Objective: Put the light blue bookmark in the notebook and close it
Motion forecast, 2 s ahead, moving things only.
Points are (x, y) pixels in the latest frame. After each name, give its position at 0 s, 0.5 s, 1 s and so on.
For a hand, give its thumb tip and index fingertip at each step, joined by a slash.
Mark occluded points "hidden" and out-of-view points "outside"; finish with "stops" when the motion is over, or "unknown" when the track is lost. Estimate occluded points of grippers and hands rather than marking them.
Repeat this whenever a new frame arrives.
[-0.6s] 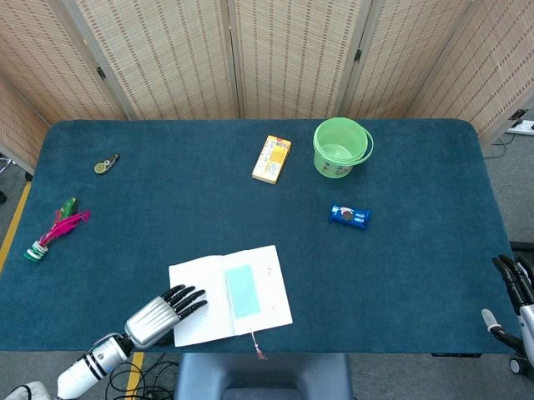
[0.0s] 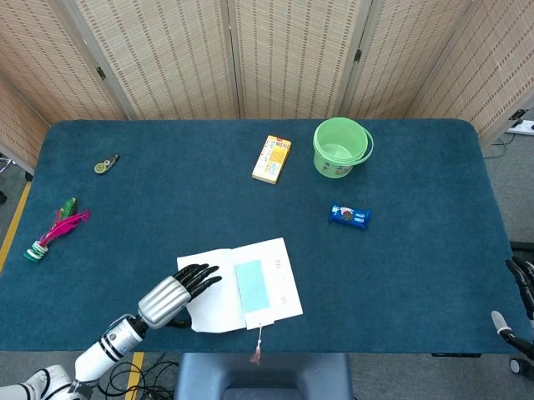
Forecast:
white and yellow notebook: (240, 286) (258, 277) (271, 274) stops
left robot hand: (191, 323)/(221, 278) (228, 306)/(256, 262) (253, 294)/(280, 252) (222, 280)/(239, 234) (174, 267)/(178, 214)
right robot hand: (494, 312)/(506, 261) (502, 314)/(517, 263) (509, 314)/(525, 264) (502, 311)/(515, 260) (490, 307)/(499, 255)

